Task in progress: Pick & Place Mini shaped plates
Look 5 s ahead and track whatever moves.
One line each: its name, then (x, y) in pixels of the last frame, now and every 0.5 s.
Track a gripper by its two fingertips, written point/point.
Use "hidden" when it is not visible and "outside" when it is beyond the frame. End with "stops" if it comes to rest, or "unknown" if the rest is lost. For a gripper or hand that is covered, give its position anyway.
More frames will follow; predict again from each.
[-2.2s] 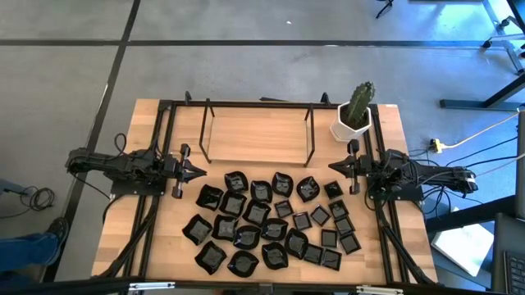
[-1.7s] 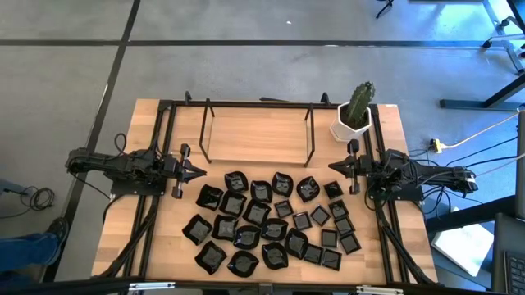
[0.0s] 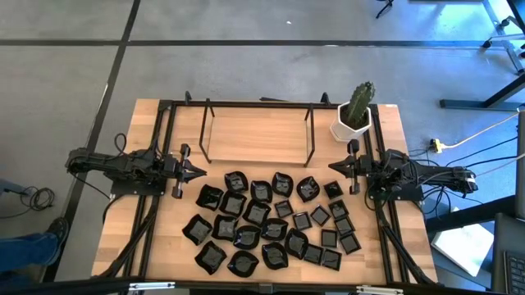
robot's left gripper: (207, 173)/(207, 174) (207, 173)/(207, 174) (207, 173)/(207, 174) (207, 173)/(207, 174) (207, 173)/(207, 174) (207, 173)/(207, 174) (207, 173)/(207, 174) (207, 173)/(207, 174) (193, 154)/(193, 154) (197, 151)/(197, 152) (206, 152)/(206, 152)

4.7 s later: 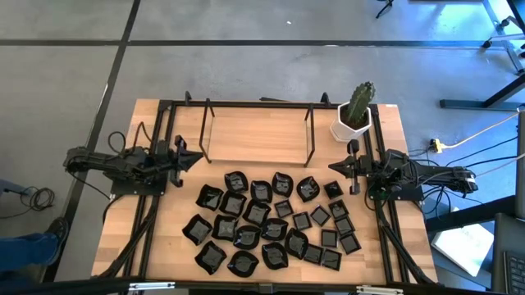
robot's left gripper: (204, 154)/(204, 155) (207, 151)/(207, 152) (197, 166)/(197, 167) (208, 156)/(208, 157) (208, 157)/(208, 158) (208, 157)/(208, 158) (208, 157)/(208, 158) (208, 157)/(208, 158) (199, 168)/(199, 168) (184, 181)/(184, 182) (185, 177)/(185, 178)

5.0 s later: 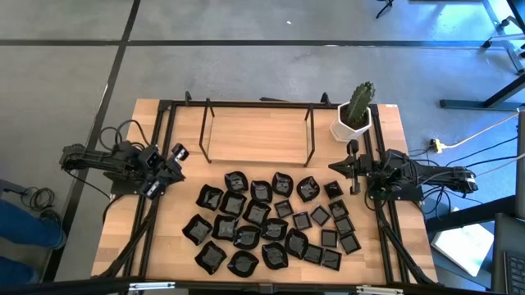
robot's left gripper: (185, 177)/(185, 178) (193, 174)/(193, 174) (208, 157)/(208, 158) (208, 157)/(208, 158) (207, 156)/(207, 156) (213, 164)/(213, 164) (215, 185)/(215, 189) (210, 198)/(208, 209) (209, 198)/(207, 209) (209, 198)/(206, 208) (206, 205)/(205, 207)

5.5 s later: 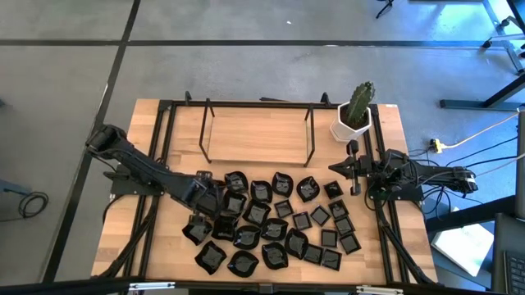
robot's left gripper: (210, 199)/(210, 199) (227, 158)/(227, 159) (227, 152)/(227, 152) (226, 154)/(226, 154) (226, 153)/(226, 155) (232, 149)/(233, 158) (228, 154)/(228, 157) (227, 169)/(227, 169) (229, 185)/(228, 185) (230, 189)/(230, 189) (235, 182)/(235, 182)

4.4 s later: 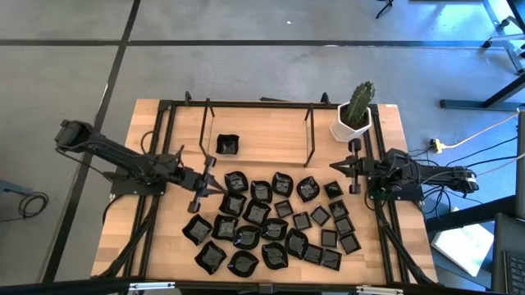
robot's left gripper: (228, 192)/(228, 193) (235, 182)/(235, 182) stops
robot's right gripper: (327, 167)/(327, 166) (327, 167)/(327, 166) (327, 166)/(327, 166) (328, 167)/(328, 166) (328, 167)/(328, 166) (328, 168)/(328, 167) (328, 168)/(328, 167) (322, 175)/(322, 175) (313, 176)/(313, 175) stops

